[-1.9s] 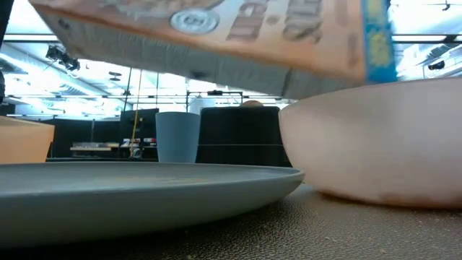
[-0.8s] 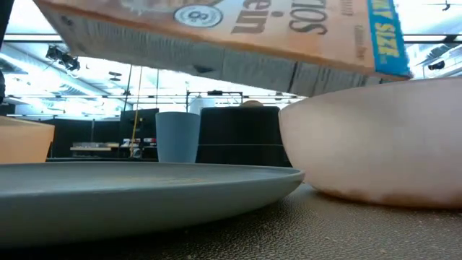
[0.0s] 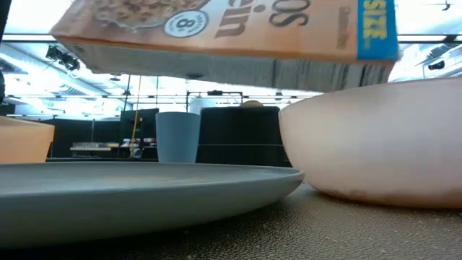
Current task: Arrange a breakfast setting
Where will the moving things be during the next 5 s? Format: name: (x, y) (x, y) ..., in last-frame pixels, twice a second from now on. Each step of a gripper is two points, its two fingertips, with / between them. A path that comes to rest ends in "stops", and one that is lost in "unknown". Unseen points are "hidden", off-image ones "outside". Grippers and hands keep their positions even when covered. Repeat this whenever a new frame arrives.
Cheerios Protein cereal box: (230, 33) (242, 36) (258, 38) (246, 32) (216, 19) (166, 10) (154, 8) (177, 10) (204, 13) (211, 4) (219, 1)
robot's left gripper: outside outside (165, 5)/outside (157, 9)/outside (142, 5)/outside outside outside outside (171, 12)/outside outside outside

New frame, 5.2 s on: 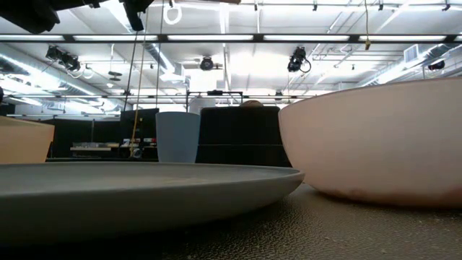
Cheerios Protein cereal box: (220, 1) hidden hidden (200, 9) (200, 10) (202, 9) (214, 12) (224, 14) (224, 21) (183, 49) (142, 77)
robot's left gripper: outside outside outside outside outside (176, 0)/outside outside outside outside outside (123, 42)/(123, 42)

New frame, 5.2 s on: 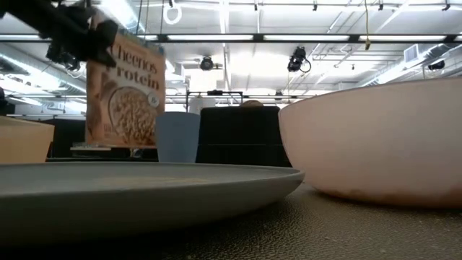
Cheerios Protein cereal box: (126, 88) (109, 97) (93, 107) stops
robot's left gripper: (116, 64)/(116, 64) (93, 86)/(93, 86) (84, 86)/(84, 86) (88, 92)/(91, 92) (82, 81)/(98, 79) (76, 40)/(96, 39) outside outside outside stops
robot's right gripper: outside outside outside outside outside outside outside outside/(253, 3) (243, 68)/(246, 73) (250, 100)/(252, 100) (253, 104)/(254, 104)

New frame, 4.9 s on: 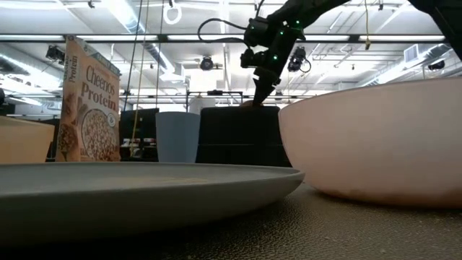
bagel half: (251, 118) (251, 98) (241, 44) (225, 8) (210, 50) (194, 110) (182, 155) (175, 175) stops
robot's right gripper: (253, 104)/(254, 104) (254, 88)/(255, 88) (251, 31)/(252, 34) outside outside/(204, 2) (199, 57)/(200, 70) (197, 54)/(202, 85) (220, 17)/(225, 40) outside/(255, 12) stops

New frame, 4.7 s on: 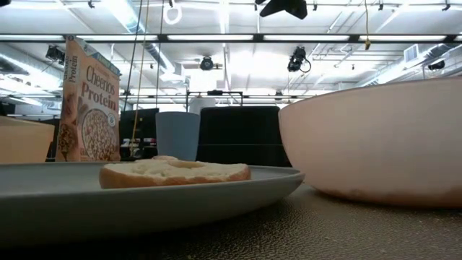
red-yellow apple: hidden hidden hidden hidden hidden (29, 45) (30, 77) (32, 131) (40, 132) stops
robot's left gripper: outside outside outside outside outside outside (41, 52)/(38, 50) (39, 69)/(34, 66) (50, 66)/(25, 46) outside outside
robot's right gripper: outside/(258, 11) outside/(258, 11) outside/(256, 9) outside/(256, 8) outside/(256, 8) outside/(264, 8) outside outside outside outside outside/(308, 7)

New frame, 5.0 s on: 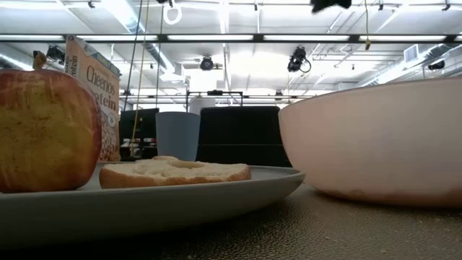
robot's right gripper: outside/(308, 7) (295, 53)/(298, 58) (293, 77)/(298, 82) (298, 95)/(304, 102) (296, 99)/(301, 105) (299, 102)/(301, 104) (297, 99)/(298, 101) (301, 90)/(301, 90) (302, 80)/(305, 85) (306, 85)/(309, 88) (310, 96)/(313, 99)

